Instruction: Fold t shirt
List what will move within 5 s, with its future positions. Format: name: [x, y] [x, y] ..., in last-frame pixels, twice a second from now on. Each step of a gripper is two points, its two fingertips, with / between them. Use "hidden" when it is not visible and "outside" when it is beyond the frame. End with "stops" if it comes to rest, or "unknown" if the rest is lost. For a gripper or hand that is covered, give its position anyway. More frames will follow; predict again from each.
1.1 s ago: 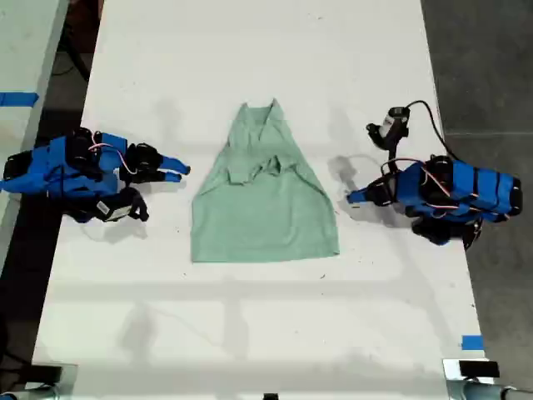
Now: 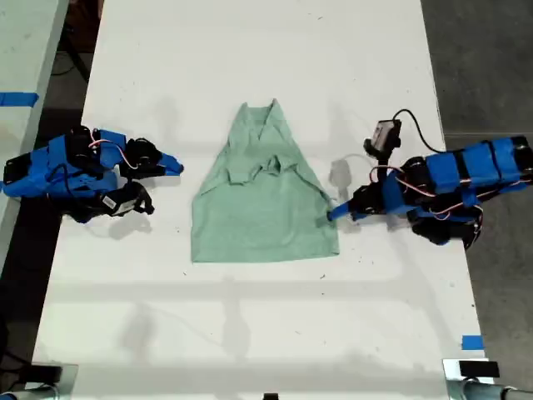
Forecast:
robot's right gripper: [353, 217]/[336, 215] [340, 221]/[325, 218] [341, 217]/[339, 217] [321, 204]/[320, 204] [284, 221]/[282, 222] [287, 215]/[268, 220] [353, 208]/[341, 208] [358, 209]/[353, 210] stops

